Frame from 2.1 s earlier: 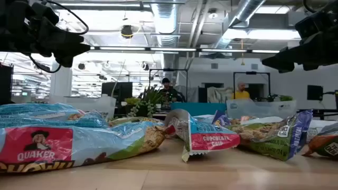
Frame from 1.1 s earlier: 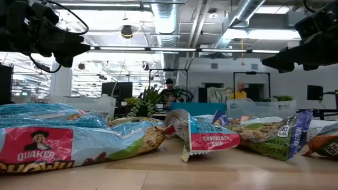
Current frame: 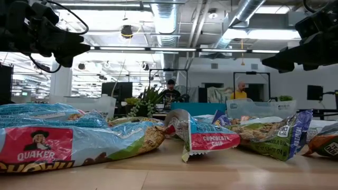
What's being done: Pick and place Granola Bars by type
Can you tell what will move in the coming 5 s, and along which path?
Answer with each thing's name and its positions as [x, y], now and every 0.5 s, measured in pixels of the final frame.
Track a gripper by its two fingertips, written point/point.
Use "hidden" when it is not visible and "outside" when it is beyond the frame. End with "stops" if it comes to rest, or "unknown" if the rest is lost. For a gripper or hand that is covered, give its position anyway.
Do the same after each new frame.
robot's right gripper: [275, 59]/[262, 64] [271, 41]/[261, 55] [268, 24]/[263, 47] [268, 28]/[263, 49] [249, 47]/[249, 56] [268, 78]/[267, 82] [288, 99]/[282, 103] [295, 127]/[285, 124] [293, 131]/[285, 129] [281, 112]/[278, 113] [228, 63]/[230, 65]

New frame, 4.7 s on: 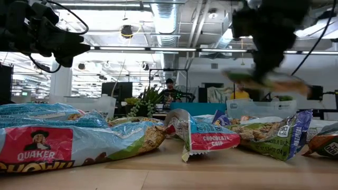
green and orange granola bar: [266, 82] [256, 84] [246, 87] [243, 95] [244, 110] [245, 117] stops
white and green granola bar: [289, 128] [289, 128] [289, 128] [289, 128] [289, 128] [289, 128] [289, 128] [289, 128] [289, 128] [288, 126] [252, 96]
robot's right gripper: [253, 80]/[253, 83] [226, 63]/[229, 64] [238, 82]/[241, 82] [240, 96]/[243, 95] [239, 95]/[246, 94] [238, 67]/[245, 72] [283, 61]/[277, 70] [290, 97]/[277, 103] [304, 132]/[287, 133] [290, 137]/[286, 137] [252, 91]/[252, 91]

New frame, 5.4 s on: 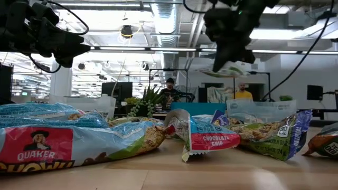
white and green granola bar: [223, 72] [241, 78] [249, 93] [253, 110] [255, 117] stops
light blue granola bar: [214, 123] [214, 123] [214, 123] [214, 123] [214, 123] [214, 123] [214, 123] [214, 123] [214, 123] [214, 119] [214, 98]
robot's right gripper: [215, 72]/[216, 72] [234, 78]/[235, 78] [255, 84]/[256, 84] [255, 84]/[260, 84] [246, 82]/[252, 82] [234, 70]/[239, 72] [235, 81]/[237, 85] [214, 97]/[219, 101] [203, 113]/[209, 114] [203, 120]/[207, 120] [203, 117]/[203, 117]

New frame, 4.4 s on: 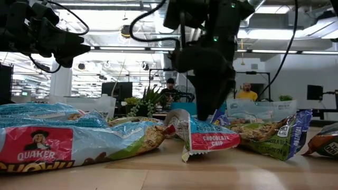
light blue granola bar: [214, 123] [214, 102] [214, 81] [220, 65] [246, 71] [267, 84] [274, 101] [271, 113] stops
robot's right gripper: [203, 121]/[207, 121] [204, 120]/[205, 120] [190, 77]/[190, 78] [217, 61]/[218, 62] [244, 67]/[245, 66] [263, 82]/[264, 82] [266, 95]/[267, 95] [264, 96]/[269, 95] [238, 74]/[244, 75] [244, 49]/[247, 55] [318, 8]/[307, 25]

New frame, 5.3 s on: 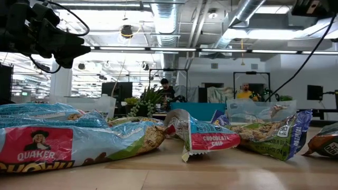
green granola bar with orange end: [332, 141] [332, 141] [332, 141] [336, 141] [335, 138] [321, 105] [293, 55] [256, 64] [249, 74] [267, 83] [274, 94]
green and purple oatmeal bar: [265, 135] [265, 135] [265, 135] [265, 135] [265, 135] [261, 134] [257, 134] stops
robot's right gripper: outside/[337, 10] outside outside outside outside outside [279, 61]/[279, 62] [249, 66]/[249, 66] [245, 75]/[245, 75] [267, 82]/[267, 82] [271, 94]/[271, 94]

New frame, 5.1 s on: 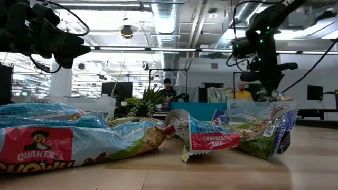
green granola bar with orange end: [275, 97] [277, 115] [277, 115] [277, 115] [277, 115] [277, 115] [277, 115] hidden [277, 115] stops
green and purple oatmeal bar: [257, 134] [257, 134] [257, 134] [257, 134] [257, 134] [257, 134] [257, 134] [256, 134] [247, 131] [235, 123] [227, 87]
blue and red chocolate chip bar: [201, 134] [201, 134] [201, 134] [201, 134] [201, 134] [201, 134] [201, 134] [201, 134] [201, 134] [198, 133] [192, 134]
robot's right gripper: [271, 95]/[272, 95] [267, 93]/[273, 92] [251, 77]/[256, 78] [248, 58]/[252, 63] [253, 61]/[257, 68] [210, 69]/[225, 81] [247, 79]/[269, 94] [238, 125]/[263, 133] [230, 132]/[244, 137] [229, 131]/[236, 134] [220, 89]/[225, 92]

